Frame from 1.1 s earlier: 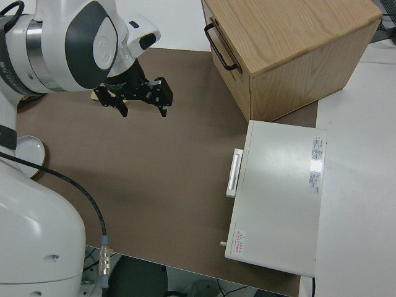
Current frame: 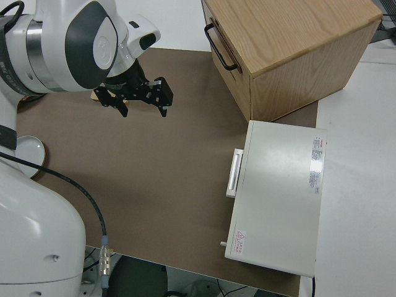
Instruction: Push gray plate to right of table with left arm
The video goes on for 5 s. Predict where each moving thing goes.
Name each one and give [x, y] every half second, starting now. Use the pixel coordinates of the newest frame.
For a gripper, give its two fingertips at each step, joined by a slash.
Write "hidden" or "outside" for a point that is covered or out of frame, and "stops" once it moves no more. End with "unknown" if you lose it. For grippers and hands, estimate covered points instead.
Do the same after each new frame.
gray plate: [25, 158] [25, 158] [25, 158] [25, 158] [25, 158] [25, 158] [24, 157] [23, 157] [31, 157] [55, 157] [89, 157]
left gripper: outside outside outside outside outside outside outside outside [17, 157]/[15, 161] [37, 159]/[35, 163] [71, 163]/[69, 166]

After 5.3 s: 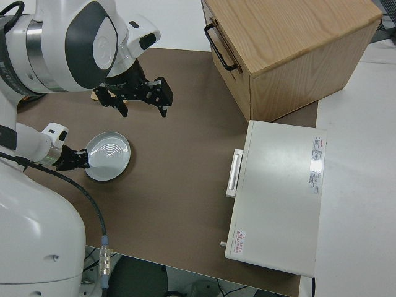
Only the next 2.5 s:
gray plate: [108, 157] [116, 157] stops
left gripper: [89, 165]/[87, 168] [97, 166]/[96, 169] [87, 157]/[77, 158] [67, 142]/[45, 141] outside outside

